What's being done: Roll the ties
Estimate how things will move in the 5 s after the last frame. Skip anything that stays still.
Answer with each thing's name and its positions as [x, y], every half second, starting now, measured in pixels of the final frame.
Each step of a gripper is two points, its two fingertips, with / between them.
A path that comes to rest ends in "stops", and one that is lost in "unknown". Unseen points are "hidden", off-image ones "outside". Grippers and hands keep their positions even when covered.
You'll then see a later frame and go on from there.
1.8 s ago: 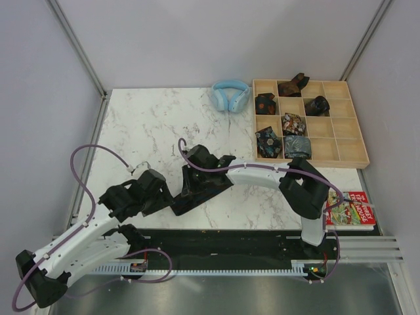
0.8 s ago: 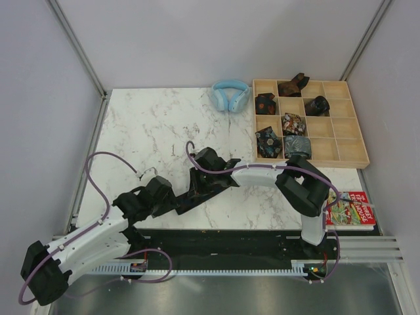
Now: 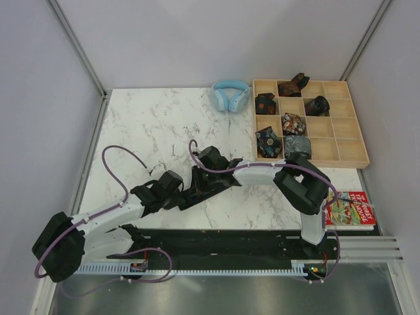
dark navy tie: [202, 194] [202, 193] [199, 196] [194, 200] [193, 201] stops
robot's left gripper: [177, 202]/[183, 199] [179, 196]/[181, 196] [175, 196]/[177, 196] [175, 198]/[177, 197] [181, 198]/[183, 198] [186, 197]/[191, 197] [184, 194]/[199, 194] [172, 179]/[179, 178] [180, 187]/[182, 186] [183, 195]/[184, 195] [179, 195]/[184, 194]
robot's right gripper: [189, 195]/[191, 195] [189, 194]/[191, 194] [184, 199]/[185, 199] [177, 207]/[179, 207] [184, 208]/[187, 207] [204, 208]/[208, 208] [206, 210]/[210, 209] [192, 218]/[195, 217] [185, 218]/[187, 218] [180, 215]/[182, 214] [180, 214]/[182, 214]

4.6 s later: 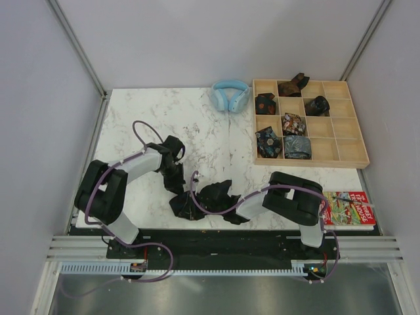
dark navy tie: [191, 202] [191, 202] [191, 202] [196, 199] [197, 198] [199, 198] [199, 198] [201, 197] [197, 196] [196, 199] [203, 198]
robot's left gripper: [183, 195]/[184, 195] [173, 194]/[185, 191] [155, 182]/[175, 175] [156, 197]/[172, 188] [160, 199]/[175, 190] [167, 207]/[181, 200] [173, 207]/[183, 201] [180, 202]/[184, 200] [178, 193]/[182, 191] [182, 196]/[186, 195] [188, 194]/[193, 195]
robot's right gripper: [179, 214]/[182, 214] [185, 216]/[188, 215] [189, 208]/[193, 206] [185, 193]/[187, 193] [192, 196]/[194, 196] [193, 197]/[194, 196] [192, 197]/[194, 196] [192, 196]/[194, 196] [193, 198]/[194, 198] [187, 206]/[189, 206] [201, 207]/[204, 207]

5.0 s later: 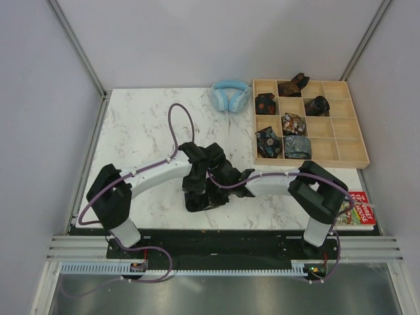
dark navy tie: [203, 198] [209, 197] [198, 198] [186, 200] [176, 201] [175, 203] [175, 204] [175, 204] [175, 204] [176, 204] [179, 204]
robot's left gripper: [189, 193]/[194, 194] [195, 187]/[200, 188] [180, 188]/[185, 189] [172, 188]/[176, 189] [162, 189]/[166, 191] [167, 196]/[171, 198] [173, 200]/[186, 208] [180, 197]/[202, 202] [149, 197]/[168, 189] [154, 201]/[168, 191] [157, 203]/[168, 192]
robot's right gripper: [203, 207]/[206, 207] [225, 210]/[229, 210] [219, 207]/[227, 207] [214, 199]/[223, 199] [226, 191]/[234, 192] [231, 188]/[240, 190] [234, 189]/[243, 192] [232, 190]/[240, 192] [197, 192]/[204, 193] [193, 194]/[200, 196] [196, 196]/[203, 197]

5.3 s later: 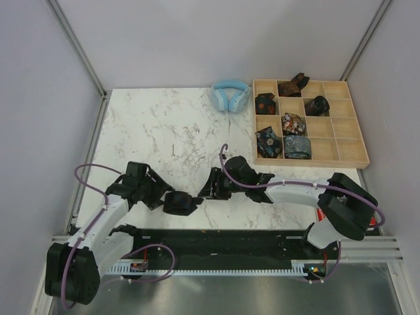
dark navy tie: [181, 203] [194, 207] [194, 207] [194, 207] [194, 207] [194, 208] [193, 208] [192, 207] [195, 203] [198, 199] [201, 190]
robot's left gripper: [164, 201]/[173, 189] [174, 205]/[187, 194] [167, 199]/[180, 190] [170, 205]/[182, 198] [174, 209]/[185, 203] [176, 209]/[186, 204] [179, 211]/[188, 206] [182, 209]/[187, 207] [189, 203]/[189, 203] [190, 201]/[190, 201] [194, 196]/[194, 196]
robot's right gripper: [199, 195]/[206, 197] [202, 193]/[209, 194] [203, 194]/[210, 195] [203, 195]/[210, 197] [202, 198]/[209, 199] [199, 205]/[205, 206] [199, 209]/[204, 209] [198, 209]/[202, 210] [203, 202]/[210, 203] [211, 182]/[222, 183] [221, 162]/[233, 165]

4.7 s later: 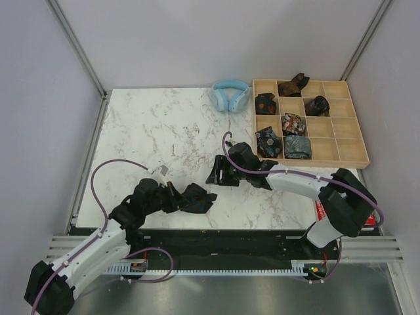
dark navy tie: [198, 199] [208, 185] [251, 167] [298, 152] [320, 143] [324, 143] [324, 143] [322, 146] stops
robot's left gripper: [190, 201]/[190, 201] [202, 186]/[202, 186] [246, 169]/[246, 169] [296, 153]/[296, 153] [316, 147]/[316, 147] [322, 146]/[322, 146] [320, 146]/[321, 147] [317, 141]/[331, 148] [313, 148]/[330, 157] [294, 138]/[313, 148] [210, 154]/[231, 164]
robot's right gripper: [207, 181]/[219, 183] [238, 145]/[250, 150] [292, 140]/[305, 148] [310, 149]/[323, 159] [313, 152]/[326, 162] [312, 156]/[325, 166] [309, 158]/[323, 168] [309, 158]/[323, 167] [313, 155]/[327, 165] [310, 149]/[325, 158] [272, 153]/[292, 160]

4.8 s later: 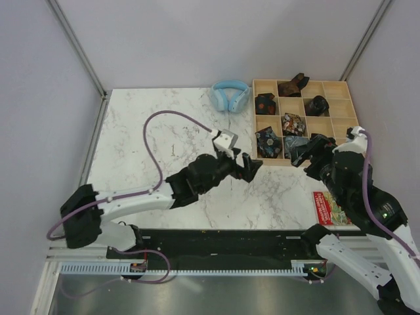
robot's left gripper: [242, 149]/[262, 160] [157, 161]/[180, 164] [134, 163]/[157, 160] [131, 159]/[152, 157] [142, 153]/[162, 155] [139, 151]/[160, 152] stops
robot's right gripper: [290, 147]/[310, 157] [240, 170]/[259, 172] [203, 204]/[223, 194] [212, 204]/[234, 193] [243, 184]/[267, 180] [261, 182]/[285, 183] [257, 176]/[281, 176] [251, 176]/[274, 175] [236, 187]/[259, 182] [271, 153]/[294, 154] [296, 154]/[318, 159]

